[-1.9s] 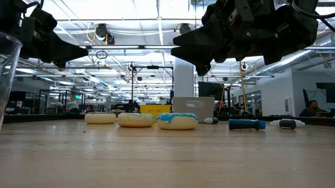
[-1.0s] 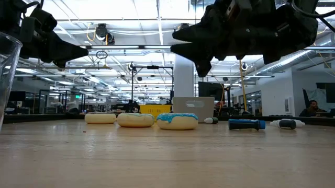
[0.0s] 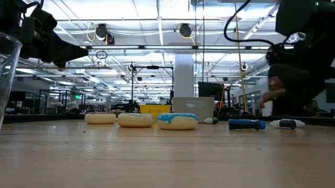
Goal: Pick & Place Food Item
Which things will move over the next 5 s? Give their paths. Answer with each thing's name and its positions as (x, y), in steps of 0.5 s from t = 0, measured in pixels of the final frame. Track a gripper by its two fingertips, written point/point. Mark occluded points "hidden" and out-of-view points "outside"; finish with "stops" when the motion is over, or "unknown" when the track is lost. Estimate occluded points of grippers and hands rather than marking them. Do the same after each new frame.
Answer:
small dark bottle with white cap: (293, 123) (293, 123) (293, 123) (293, 123) (291, 123) (286, 122) (268, 114) (245, 99) (225, 77) (209, 63) (200, 60)
robot's right gripper: (291, 104)/(298, 103) (293, 119)/(299, 117) (292, 122)/(299, 120) (289, 122)/(296, 120) (290, 122)/(293, 121) (290, 121)/(293, 120) (273, 114)/(276, 114) (243, 97)/(246, 99) (223, 74)/(224, 77) (207, 61)/(208, 64) (198, 58)/(199, 61)

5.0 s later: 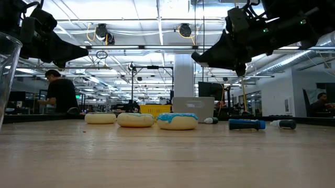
small dark bottle with white cap: (200, 60) (192, 65) (192, 60) (194, 71) (197, 82) (199, 93) hidden hidden hidden hidden hidden
robot's right gripper: (198, 58)/(199, 61) (190, 63)/(192, 66) (190, 58)/(193, 60) (190, 78)/(192, 79) (199, 90)/(202, 90) (200, 91)/(203, 92) (199, 91)/(203, 91) (199, 91)/(204, 92) (199, 74)/(203, 75) (244, 78)/(245, 81) (276, 90)/(278, 92)

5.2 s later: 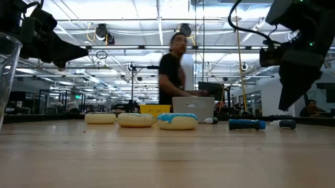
small dark bottle with white cap: (283, 124) (282, 124) (281, 125) (281, 125) (275, 121) (258, 104) (240, 75) (233, 63) (219, 63) (208, 65) (201, 67)
robot's right gripper: (282, 105)/(283, 106) (283, 123)/(284, 124) (283, 129)/(281, 128) (284, 129)/(282, 129) (273, 122)/(271, 122) (254, 103)/(252, 104) (234, 68)/(231, 70) (229, 57)/(227, 59) (212, 56)/(212, 58) (194, 59)/(195, 61) (188, 55)/(190, 56)

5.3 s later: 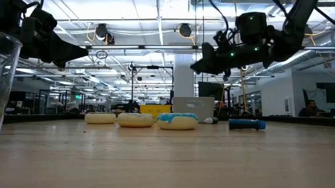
small dark bottle with white cap: (196, 68) (195, 79) (194, 87) hidden hidden hidden hidden hidden hidden hidden hidden
robot's right gripper: (192, 65)/(194, 67) (194, 77)/(197, 78) (190, 86)/(192, 86) (191, 88)/(194, 89) (191, 88)/(195, 89) (185, 76)/(188, 78) (197, 55)/(194, 61) (245, 101)/(241, 102) (269, 120)/(262, 119) (259, 129)/(255, 128) (255, 128)/(252, 126)

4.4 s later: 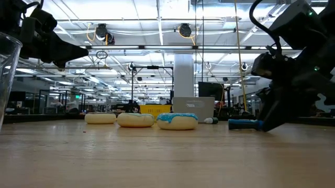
blue and black screwdriver handle: (247, 124) (246, 124) (232, 107) (215, 86) (209, 84) (204, 82) (202, 79) (199, 80) (196, 87) stops
robot's right gripper: (263, 130)/(257, 129) (255, 128)/(252, 126) (247, 121)/(245, 120) (221, 86)/(220, 88) (205, 78)/(206, 80) (204, 81)/(206, 82) (201, 77)/(204, 79) (199, 76)/(202, 77) (197, 88)/(200, 89) stops

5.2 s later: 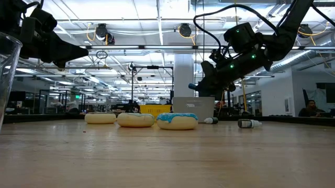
robot's right gripper: (197, 88)/(200, 89) (197, 88)/(200, 89) (196, 88)/(201, 90) (189, 77)/(193, 81) (181, 32)/(181, 38) (218, 17)/(215, 21) (266, 18)/(250, 32) (314, 32)/(283, 48) (316, 33)/(284, 49) (316, 50)/(285, 59) (314, 43)/(284, 54)

